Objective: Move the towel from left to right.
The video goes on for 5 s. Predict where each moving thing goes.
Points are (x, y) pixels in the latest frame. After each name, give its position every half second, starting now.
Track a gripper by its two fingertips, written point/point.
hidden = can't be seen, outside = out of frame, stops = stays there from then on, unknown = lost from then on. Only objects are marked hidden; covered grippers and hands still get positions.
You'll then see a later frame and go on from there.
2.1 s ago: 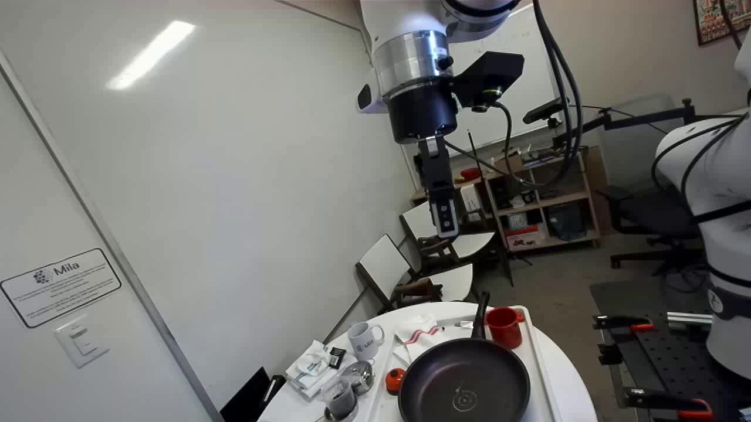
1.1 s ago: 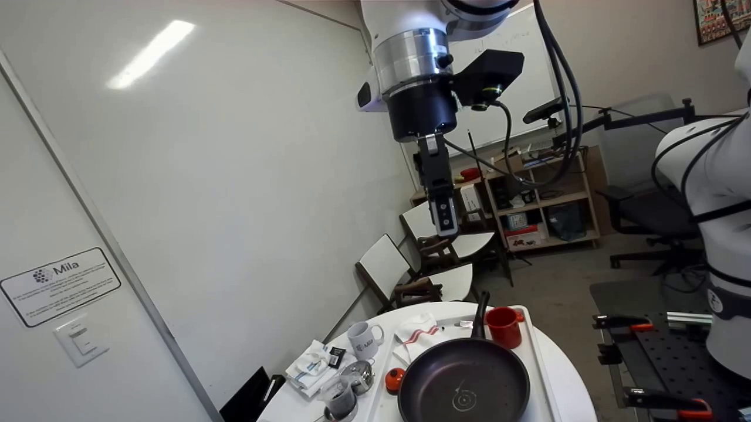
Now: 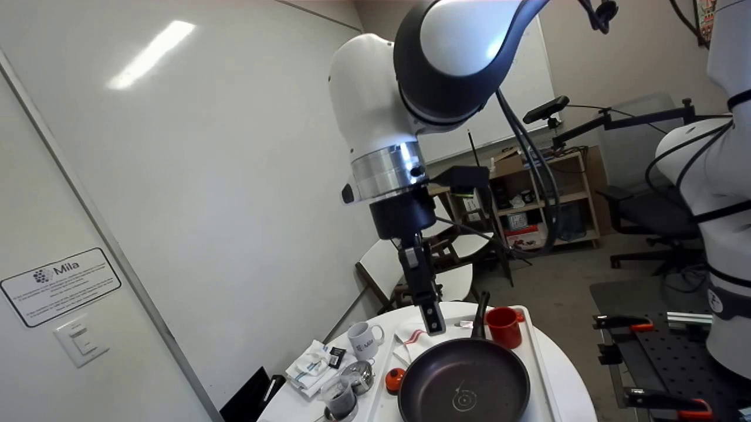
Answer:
gripper: (431, 302)/(434, 330) (428, 362)/(431, 404) (435, 407)/outside outside outside outside outside outside outside outside outside

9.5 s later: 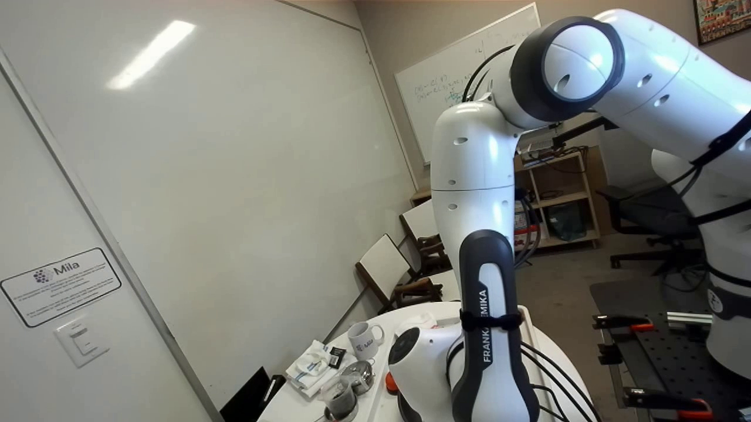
white towel with red stripes: hidden hidden hidden hidden (514, 413) (514, 404) (513, 392) (513, 380) (483, 345) (457, 330) (440, 324)
gripper: outside outside outside outside (515, 418)/outside (526, 386)/(525, 390) (525, 375)/(524, 379) (524, 374)/(522, 378) (486, 337)/(484, 340) (460, 323)/(457, 325) (442, 316)/(440, 318)

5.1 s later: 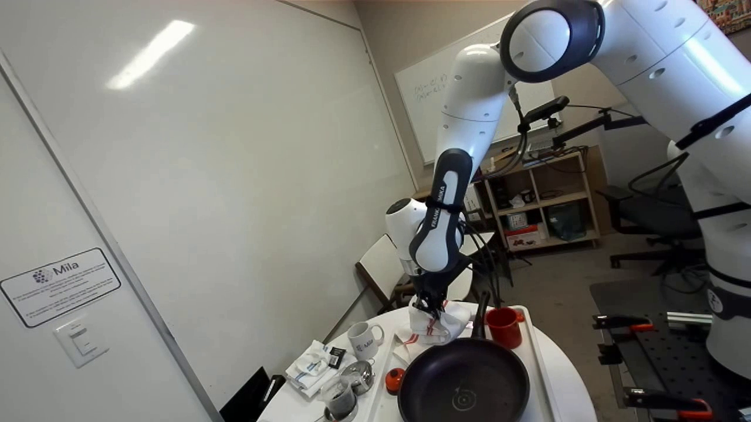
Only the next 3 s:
white towel with red stripes: (438, 324) (428, 324) (421, 323) (419, 324) (418, 331) stops
gripper: (441, 316)/(439, 318) (429, 318)/(427, 320) (425, 317)/(423, 319) (421, 314)/(419, 316) (420, 324)/(417, 326) stops

